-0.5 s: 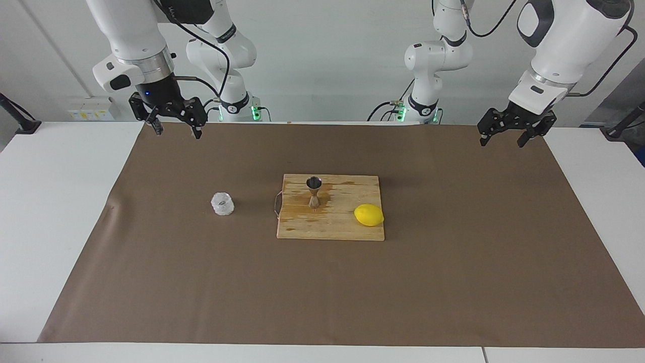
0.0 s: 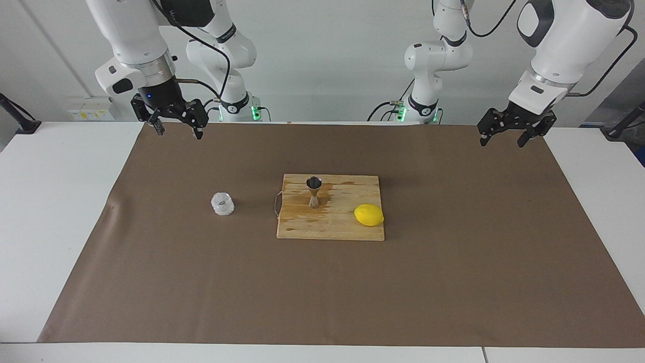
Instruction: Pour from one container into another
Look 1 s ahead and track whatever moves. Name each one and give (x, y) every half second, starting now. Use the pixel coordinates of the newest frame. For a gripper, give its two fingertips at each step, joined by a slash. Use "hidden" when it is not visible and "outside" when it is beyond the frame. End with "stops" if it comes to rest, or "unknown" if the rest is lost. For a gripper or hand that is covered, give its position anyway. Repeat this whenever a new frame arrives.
robot's right gripper: (163, 133)/(199, 136) (159, 132)/(194, 137) (142, 129)/(176, 135)

